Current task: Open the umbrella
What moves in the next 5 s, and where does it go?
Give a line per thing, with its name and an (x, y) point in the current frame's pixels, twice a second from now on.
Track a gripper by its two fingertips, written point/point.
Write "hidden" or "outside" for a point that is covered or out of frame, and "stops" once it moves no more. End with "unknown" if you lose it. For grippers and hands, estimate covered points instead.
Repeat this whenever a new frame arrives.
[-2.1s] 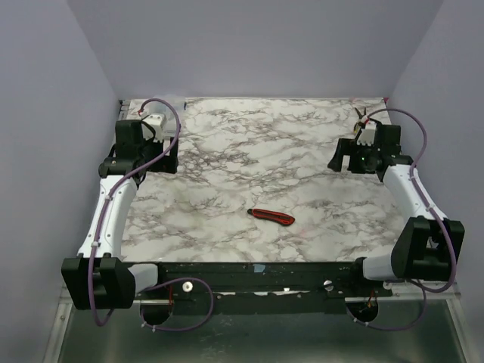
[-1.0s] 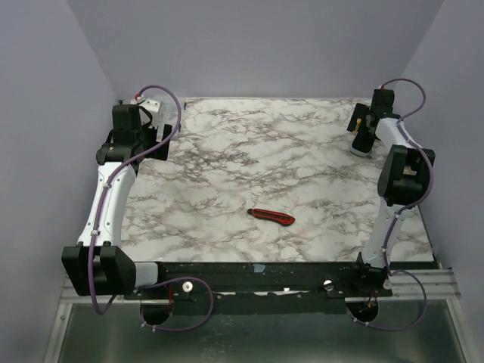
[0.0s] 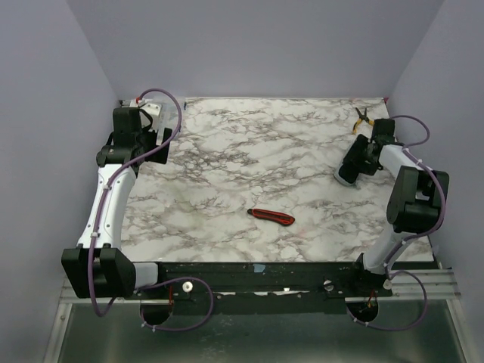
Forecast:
black zippered umbrella case: (352, 166) (309, 166) (309, 166) (289, 167) (277, 166) (278, 166) (276, 168) (268, 174) (258, 183) stops
robot's left gripper: (134, 145)/(163, 152) (138, 149)/(166, 157) (145, 149)/(172, 157) (151, 156)/(177, 165) (160, 145)/(185, 157) (160, 130)/(186, 141) (161, 149)/(187, 157) (185, 171)/(201, 175) (211, 179)/(219, 179) (229, 182)/(234, 182) (234, 192)/(239, 193)
robot's right gripper: (343, 162)/(358, 171) (302, 161)/(321, 168) (318, 149)/(336, 147) (297, 180)/(311, 184) (301, 175)/(317, 170) (278, 175)/(294, 162) (275, 180)/(289, 167) (267, 189)/(275, 175) (263, 195)/(268, 181) (263, 195)/(268, 181) (260, 196)/(264, 182)

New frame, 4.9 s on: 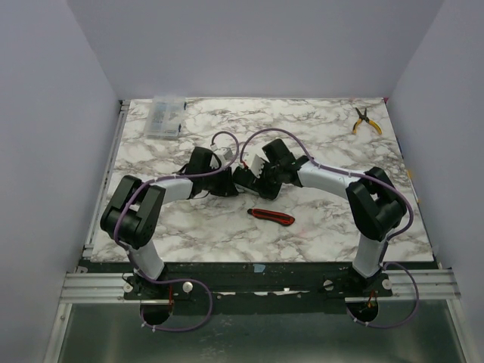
black zippered umbrella case: (256, 183) (256, 186) (258, 189) (260, 190) (261, 190) (262, 189) (264, 187) (268, 186) (271, 185) (270, 194) (271, 197)
robot's left gripper: (234, 192)/(238, 193) (233, 192)/(238, 194) (234, 196)/(237, 197) (237, 195)/(242, 197) (238, 197)/(238, 197) (237, 197)/(237, 197) (234, 188)/(235, 188) (240, 191)/(241, 191) (243, 189)/(243, 189) (220, 175)/(234, 178) (231, 174)/(242, 192)
robot's right gripper: (260, 195)/(265, 181) (260, 198)/(264, 184) (265, 201)/(266, 186) (267, 202)/(268, 188) (269, 203)/(270, 188) (272, 201)/(271, 186) (274, 199)/(273, 184) (280, 196)/(276, 182) (282, 191)/(276, 177) (283, 199)/(276, 186) (284, 201)/(276, 188)

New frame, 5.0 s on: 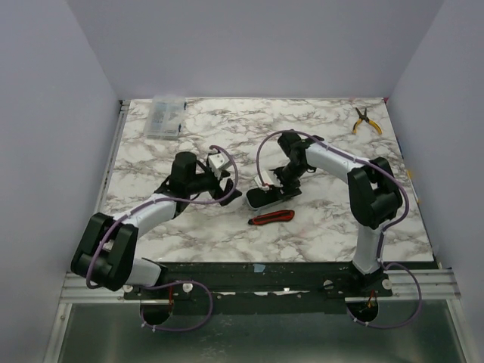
black zippered umbrella case: (271, 197) (277, 200) (282, 198) (282, 199) (282, 200) (279, 197) (275, 193) (277, 185) stops
robot's left gripper: (230, 174)/(242, 192) (256, 190)/(255, 213) (255, 194)/(256, 212) (257, 195)/(258, 211) (260, 197)/(261, 206) (259, 203)/(259, 203) (258, 204)/(258, 204) (261, 204)/(261, 205) (267, 208)/(267, 209) (270, 207)/(270, 208) (266, 204)/(268, 210)
robot's right gripper: (284, 201)/(276, 188) (294, 203)/(286, 190) (296, 202)/(288, 189) (295, 202)/(286, 190) (295, 202)/(286, 190) (295, 202)/(285, 189) (287, 190)/(279, 168) (301, 172)/(308, 152) (283, 177)/(297, 175) (277, 189)/(285, 191) (277, 189)/(284, 192)

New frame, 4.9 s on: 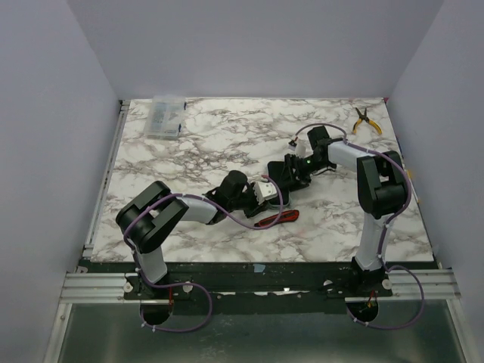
black zippered umbrella case: (278, 185) (279, 184) (280, 184) (280, 184) (281, 183) (281, 182) (278, 186) (275, 194) (272, 196) (270, 186) (275, 181)
red and black utility knife: (278, 219) (278, 219) (278, 219) (278, 219) (278, 219) (278, 219) (278, 219) (279, 224) (281, 228) stops
robot's left gripper: (267, 204)/(268, 209) (267, 204)/(270, 208) (266, 205)/(266, 205) (266, 209)/(266, 209) (266, 204)/(271, 210) (265, 203)/(265, 203) (263, 202)/(264, 202) (259, 197)/(259, 197) (250, 189)/(250, 189) (247, 191)/(247, 191) (259, 201)/(259, 201)
robot's right gripper: (277, 189)/(285, 191) (277, 189)/(285, 192) (278, 188)/(286, 191) (278, 188)/(286, 191) (278, 188)/(286, 191) (279, 186)/(287, 190) (279, 192)/(285, 193) (277, 200)/(282, 199) (277, 204)/(282, 203) (272, 174)/(281, 168) (304, 171)/(319, 177)

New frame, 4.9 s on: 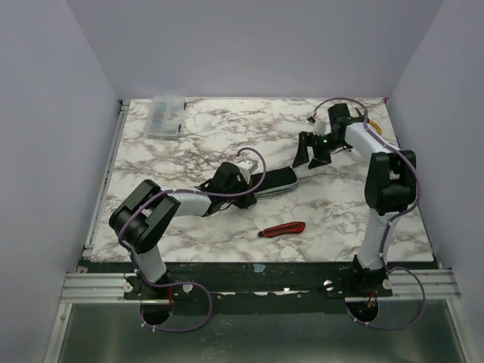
black zippered umbrella case: (274, 182) (281, 178) (280, 178) (279, 177) (277, 177) (276, 177) (273, 183) (272, 187) (271, 188) (268, 188) (265, 188)
robot's left gripper: (257, 201)/(257, 201) (266, 196)/(266, 197) (271, 201)/(271, 201) (269, 204)/(269, 204) (258, 199)/(258, 199) (253, 192)/(253, 192) (255, 189)/(255, 189) (259, 179)/(260, 179) (244, 168)/(256, 174) (236, 165)/(253, 177) (223, 164)/(240, 176)
robot's right gripper: (293, 166)/(308, 167) (293, 180)/(305, 190) (282, 174)/(293, 184) (285, 177)/(285, 177) (286, 177)/(286, 177) (285, 177)/(285, 177) (281, 183)/(282, 183) (280, 187)/(281, 187) (278, 186)/(283, 187) (272, 179)/(277, 181) (247, 174)/(254, 176)

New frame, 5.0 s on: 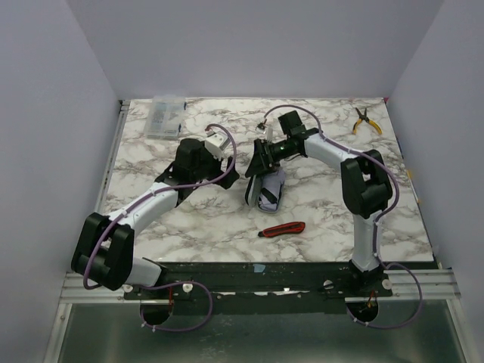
black zippered umbrella case: (265, 188) (266, 187) (267, 186) (267, 186) (265, 185) (264, 185) (283, 174) (313, 159) (332, 154) stops
folded lavender umbrella: (271, 189) (272, 189) (273, 188) (273, 188) (271, 188) (270, 186) (288, 171) (317, 155) (330, 145) (318, 134) (283, 138)
robot's left gripper: (222, 164)/(240, 176) (216, 167)/(233, 179) (223, 162)/(237, 179) (223, 162)/(236, 178) (221, 162)/(235, 178) (218, 165)/(233, 181) (218, 165)/(232, 181) (214, 165)/(230, 182) (212, 161)/(229, 179) (209, 157)/(227, 175) (194, 142)/(214, 162)
robot's right gripper: (246, 175)/(254, 176) (248, 169)/(259, 165) (280, 178)/(290, 177) (279, 181)/(288, 182) (262, 183)/(277, 183) (265, 184)/(268, 184) (272, 174)/(276, 173) (316, 152)/(322, 151) (334, 141)/(339, 142) (328, 118)/(332, 120) (279, 144)/(282, 142)

